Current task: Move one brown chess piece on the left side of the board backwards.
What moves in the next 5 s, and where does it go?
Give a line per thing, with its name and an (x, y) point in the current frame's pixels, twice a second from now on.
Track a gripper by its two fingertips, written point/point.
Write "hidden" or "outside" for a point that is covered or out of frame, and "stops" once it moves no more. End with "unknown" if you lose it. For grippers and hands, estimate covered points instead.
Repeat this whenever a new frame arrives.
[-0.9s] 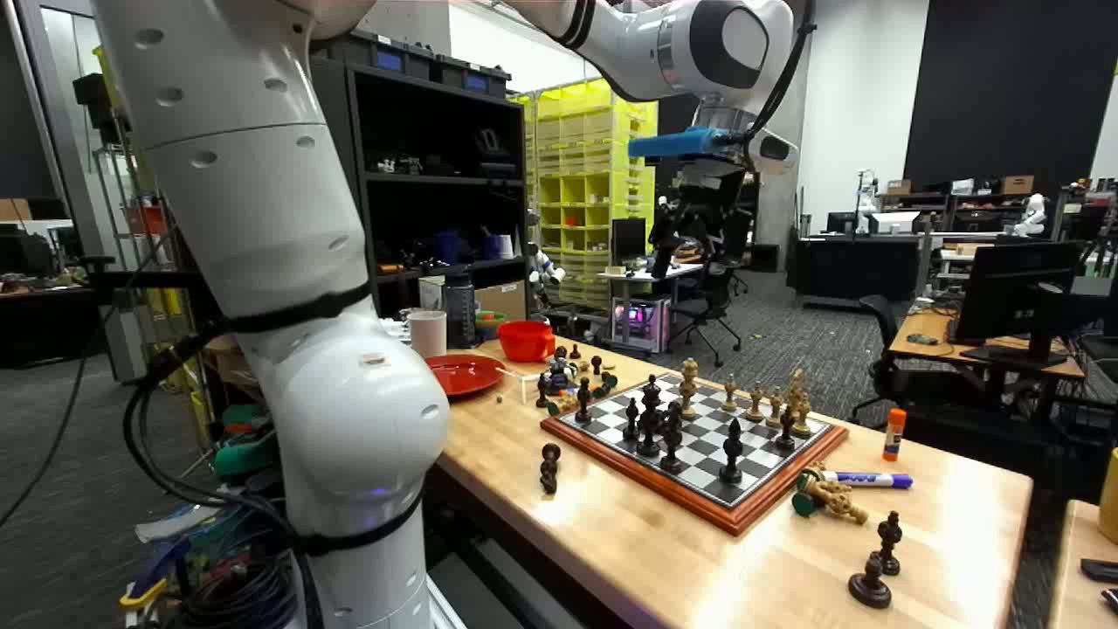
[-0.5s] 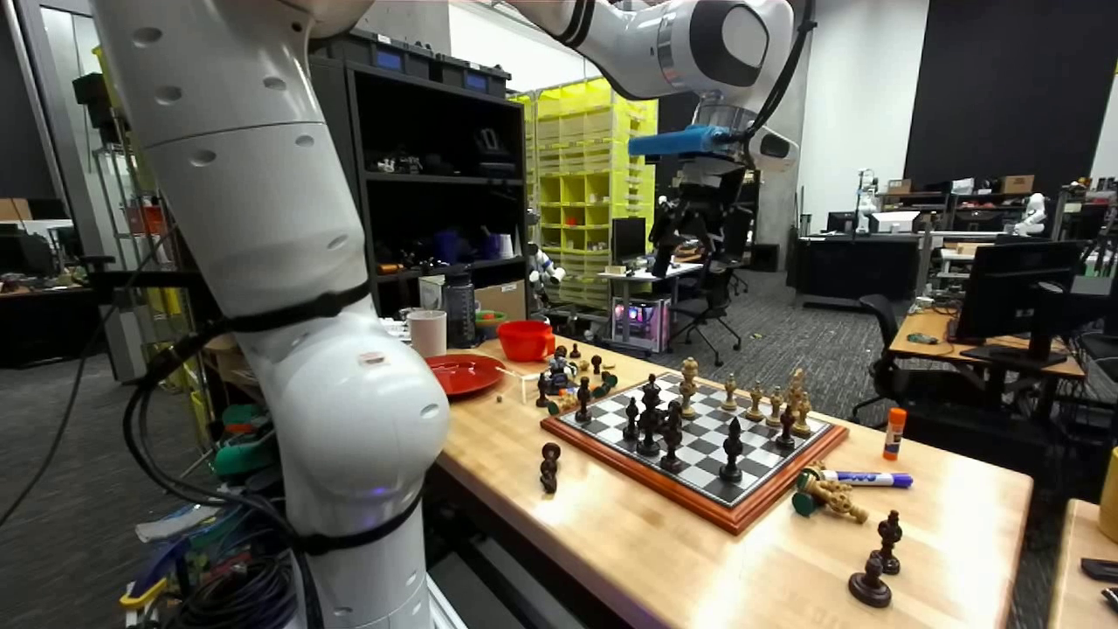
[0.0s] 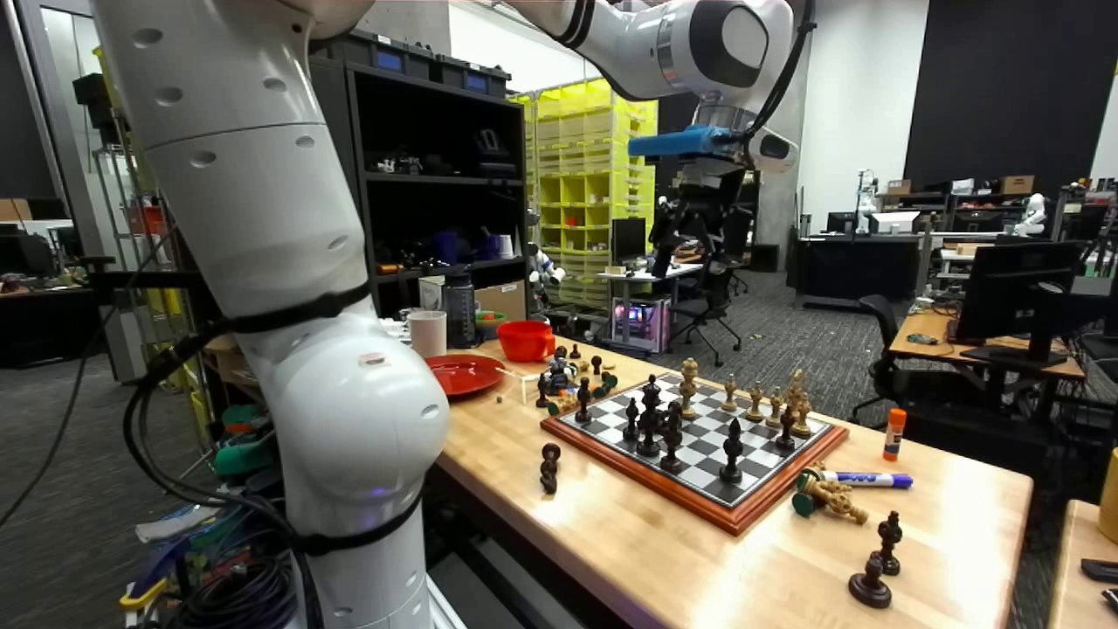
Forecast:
tall light brown chess piece: (688, 390) (688, 390) (688, 390) (688, 390) (688, 390) (688, 390) (688, 390) (689, 390) (690, 390) (685, 377) (692, 359)
gripper: (702, 294)/(659, 281) (693, 303)/(650, 291) (680, 317)/(639, 306) (687, 334)/(649, 323) (704, 359)/(666, 346) (709, 365)/(672, 351) (709, 371)/(672, 357) (702, 381)/(674, 369) (691, 383)/(679, 379) (686, 374)/(673, 371) (692, 349)/(679, 347)

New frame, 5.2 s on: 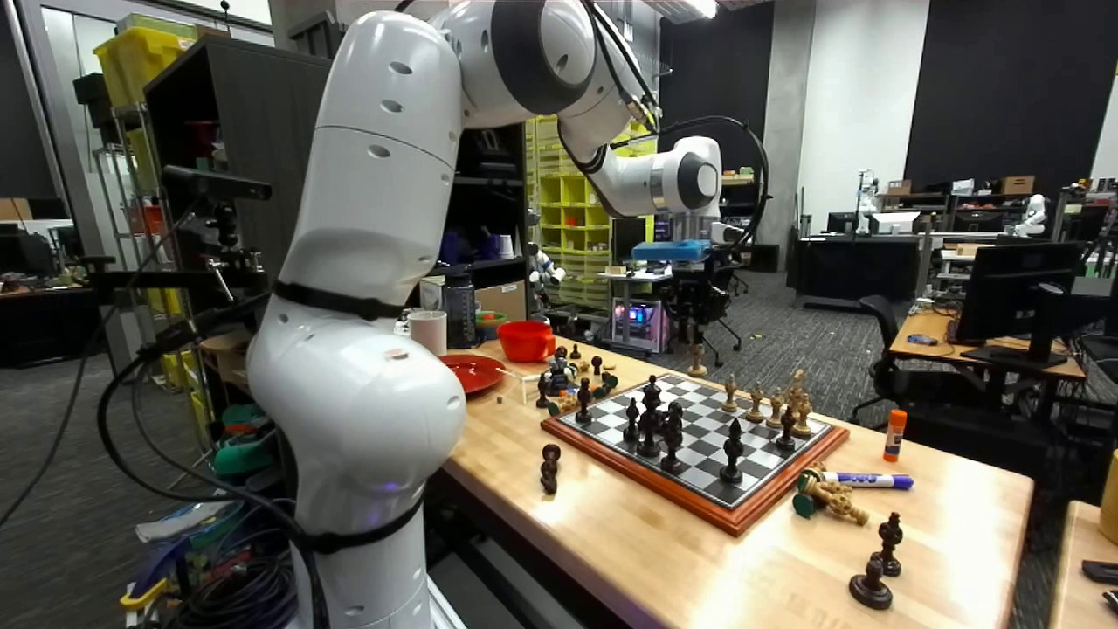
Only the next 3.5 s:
tall light brown chess piece: (697, 351) (713, 355) (724, 362) (725, 369) stops
gripper: (697, 344)/(684, 342) (711, 346)/(699, 344) (724, 353)/(712, 352) (724, 360)/(712, 358) (720, 359)/(709, 357) (724, 363)/(713, 360) (729, 365)/(709, 360) (734, 313)/(695, 308)

